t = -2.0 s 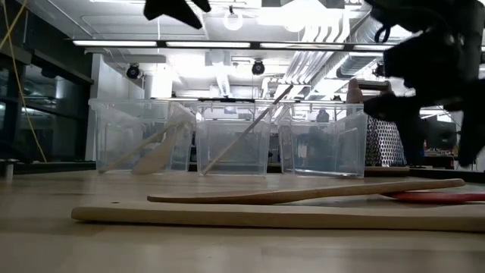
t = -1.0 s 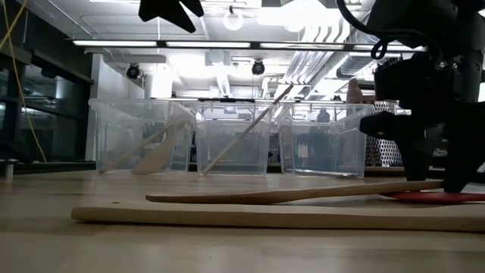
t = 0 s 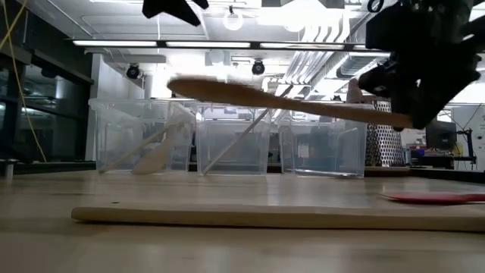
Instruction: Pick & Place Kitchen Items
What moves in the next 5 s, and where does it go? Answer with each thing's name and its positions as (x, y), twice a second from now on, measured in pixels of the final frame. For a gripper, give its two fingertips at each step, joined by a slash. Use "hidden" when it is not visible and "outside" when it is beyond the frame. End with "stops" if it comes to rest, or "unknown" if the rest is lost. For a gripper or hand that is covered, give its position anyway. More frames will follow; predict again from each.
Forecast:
dark wooden spoon: (292, 105) (276, 54) (275, 26) (278, 21) hidden hidden hidden hidden hidden (262, 2) (213, 16)
robot's left gripper: (200, 6)/outside outside outside outside outside outside outside outside outside outside outside
robot's right gripper: (414, 127)/(400, 130) (369, 86)/(363, 88) (320, 59)/(321, 60) (315, 54)/(316, 56) (301, 24)/(302, 28) outside outside outside/(278, 3) outside/(278, 5) outside/(287, 17) (319, 17)/(316, 34)

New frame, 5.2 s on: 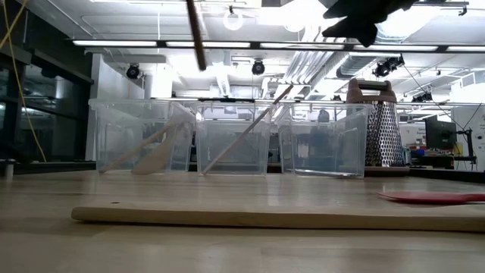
dark wooden spoon: (194, 21) (164, 70) (146, 89) (145, 109) (143, 128) (142, 143) stops
robot's left gripper: outside (171, 42)/(175, 41) (158, 66)/(162, 65) (162, 80)/(171, 79) (159, 67)/(171, 64) (172, 25)/(181, 18) (181, 3)/outside outside (177, 0)/outside (176, 1)/outside outside
robot's right gripper: (323, 18)/(323, 34) (321, 26)/(326, 40) (323, 37)/(329, 49) (327, 46)/(334, 56) (328, 47)/(334, 58) (337, 39)/(338, 52) (357, 34)/(353, 48) (385, 39)/(375, 57) (445, 38)/(423, 64) outside/(476, 106) outside

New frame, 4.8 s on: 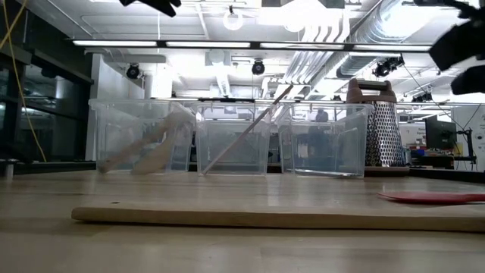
red spatula: (462, 198) (462, 198) (462, 198) (462, 198) (462, 198) (460, 195) (453, 195) stops
robot's left gripper: outside outside (172, 1)/outside (172, 1)/outside (172, 1)/outside (172, 1)/outside (172, 1)/outside (173, 1)/outside (208, 2)/outside (258, 26)/(264, 13) (281, 56)/(288, 43)

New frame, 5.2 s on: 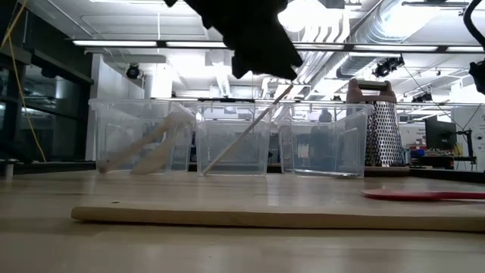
robot's left gripper: (299, 53)/(304, 39) (304, 54)/(310, 40) (302, 56)/(308, 42) (294, 63)/(301, 50) (292, 66)/(298, 53) (289, 68)/(295, 55) (326, 81)/(333, 66) (317, 152)/(341, 115) (337, 161)/(364, 122) (355, 165)/(386, 122) (387, 174)/(424, 132)

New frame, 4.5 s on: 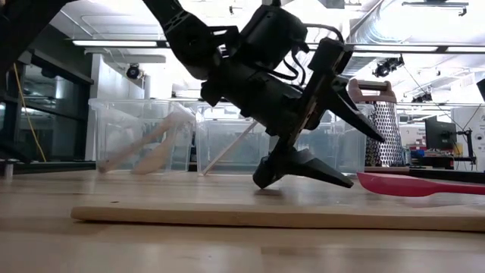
red spatula: (450, 187) (450, 186) (450, 186) (450, 182) (453, 180) (454, 179) (447, 178) (413, 84) (340, 43) (258, 22) (244, 47)
robot's left gripper: (355, 165)/(386, 122) (387, 174)/(424, 132) (370, 190)/(410, 150) (376, 182)/(398, 162) (386, 171)/(386, 171) (387, 170)/(388, 170) (390, 156)/(390, 156) (375, 46)/(375, 46) outside outside (231, 22)/(231, 22)
robot's right gripper: outside outside outside outside outside outside outside outside outside outside (417, 76)/(413, 86)

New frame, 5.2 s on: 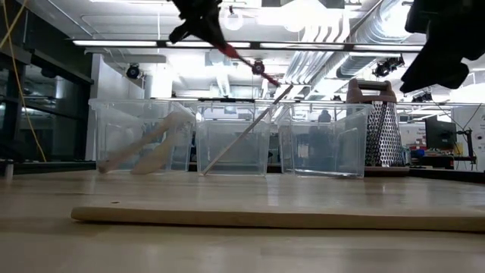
red spatula: (246, 61) (235, 92) (229, 111) (225, 138) (224, 153) stops
robot's left gripper: (225, 33)/(225, 33) (211, 62)/(211, 62) (217, 87)/(217, 87) (214, 90)/(221, 87) (216, 58)/(221, 53) (220, 31)/(222, 24) (219, 22)/(218, 12) (218, 33)/(212, 1) (181, 86)/(162, 58) (165, 146)/(142, 135) (170, 150)/(134, 143)
robot's right gripper: (404, 81)/(403, 90) (391, 88)/(391, 95) (385, 91)/(387, 98) (384, 93)/(386, 100) (386, 94)/(387, 101) (393, 94)/(393, 101) (413, 90)/(409, 100) (455, 88)/(444, 100) outside/(473, 98) outside/(469, 98) (483, 84)/(469, 98)

